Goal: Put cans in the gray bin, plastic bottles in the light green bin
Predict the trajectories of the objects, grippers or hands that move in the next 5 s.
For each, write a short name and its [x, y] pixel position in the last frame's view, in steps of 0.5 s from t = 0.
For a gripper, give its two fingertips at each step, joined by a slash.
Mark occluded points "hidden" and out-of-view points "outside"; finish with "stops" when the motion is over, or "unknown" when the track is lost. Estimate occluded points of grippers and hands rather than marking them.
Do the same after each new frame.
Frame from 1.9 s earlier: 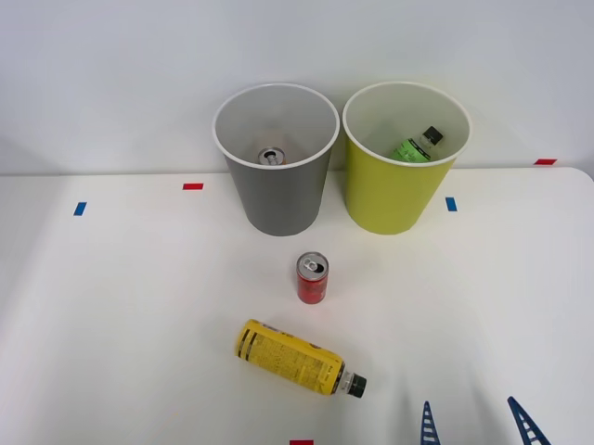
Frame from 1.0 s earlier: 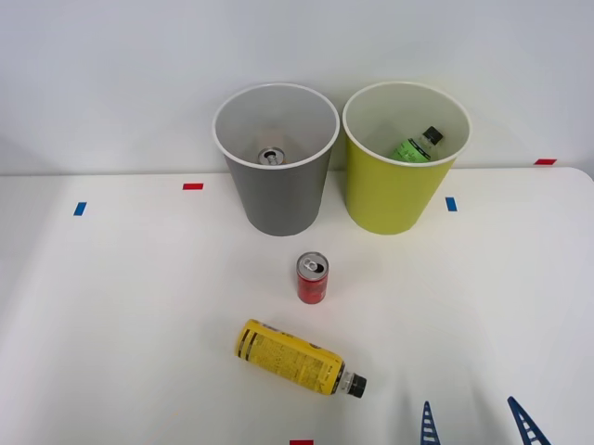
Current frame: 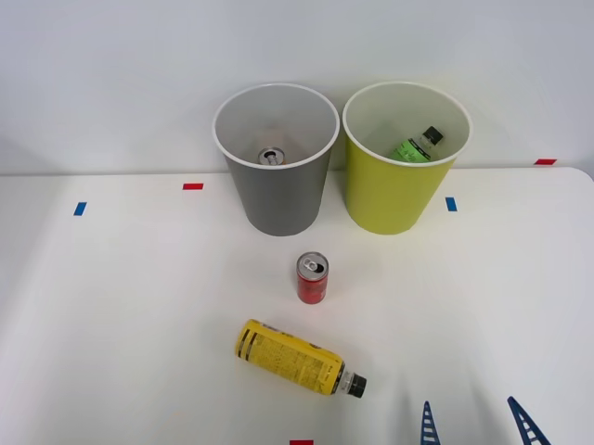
robot's right gripper: [431, 406]/[508, 403] [431, 406]/[508, 403] [431, 406]/[508, 403] [413, 404]/[485, 390] [395, 404]/[452, 365] [385, 432]/[431, 375] [371, 416]/[414, 358] [383, 418]/[424, 359] [389, 422]/[430, 363] [388, 430]/[431, 373] [351, 414]/[399, 364]

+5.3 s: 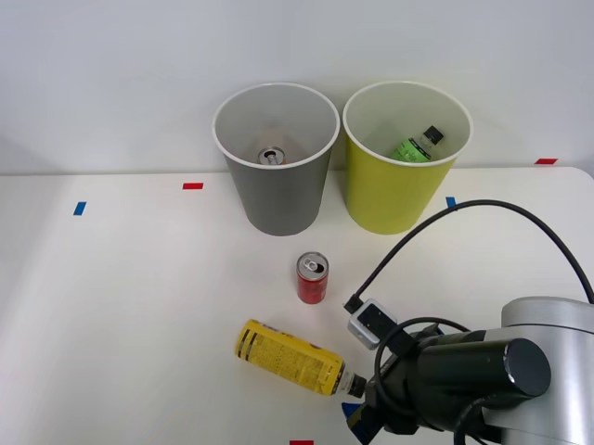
robot's right gripper: [346, 406]/[390, 354] [337, 402]/[380, 351] [337, 404]/[381, 353] [319, 396]/[364, 348] [301, 391]/[347, 344] [274, 381]/[321, 336] [265, 378]/[311, 330] [252, 371]/[295, 323] [254, 373]/[294, 322] [242, 370]/[282, 322] [249, 370]/[286, 320]

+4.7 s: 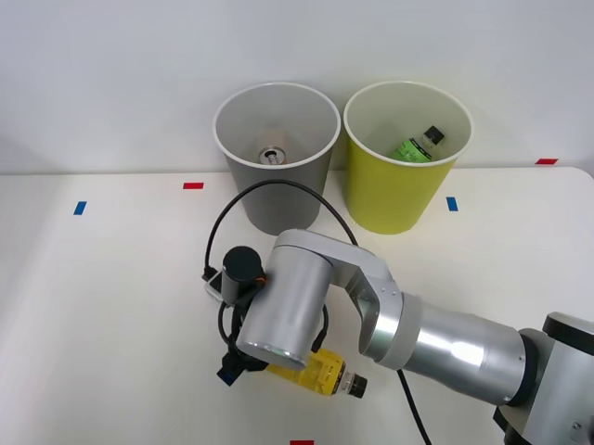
yellow plastic bottle: [297, 358] [297, 358] [297, 358] [296, 356] [296, 355] [293, 351] [268, 313] [253, 264] [272, 190] [313, 108] [346, 58]
robot's right gripper: [239, 365]/[278, 318] [252, 376]/[289, 324] [259, 375]/[293, 322] [265, 379]/[296, 325] [276, 358]/[284, 344] [271, 346]/[277, 336] [243, 309]/[251, 301] [220, 251]/[231, 243] [234, 169]/[248, 165] [300, 63]/[315, 64] [342, 10]/[357, 13]

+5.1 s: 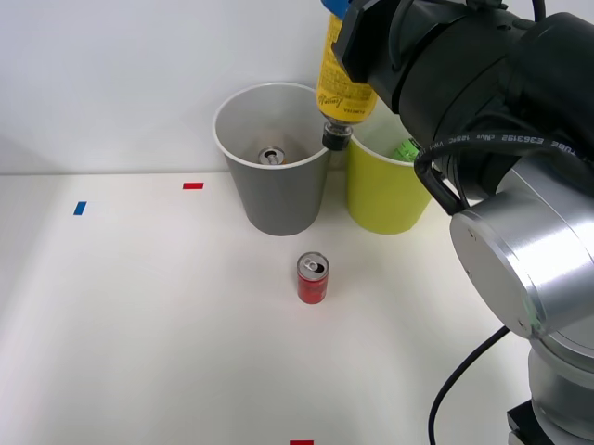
yellow plastic bottle: [355, 44] [388, 4] [410, 13] [411, 43] [404, 94] [396, 136] [384, 144] [374, 150] stops
robot's right gripper: outside outside outside outside outside outside [406, 35]/[486, 25] [437, 116]/[519, 107] [447, 215]/[522, 210] [451, 286]/[524, 285] [441, 311]/[510, 309]

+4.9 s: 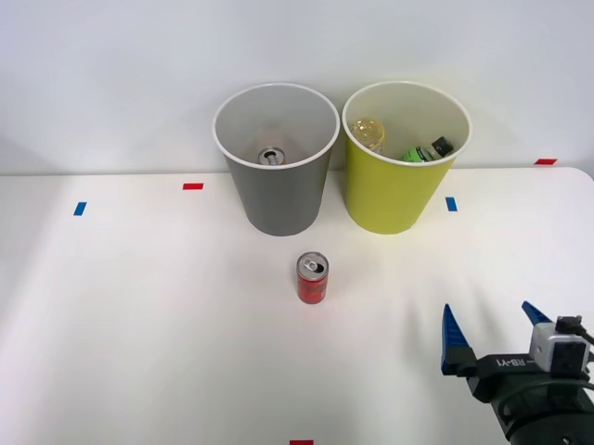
robot's right gripper: [450, 308]/[523, 307] [421, 314]/[487, 307] [416, 350]/[484, 337] [411, 365]/[482, 357] [409, 375]/[482, 366] [406, 387]/[480, 376] stops

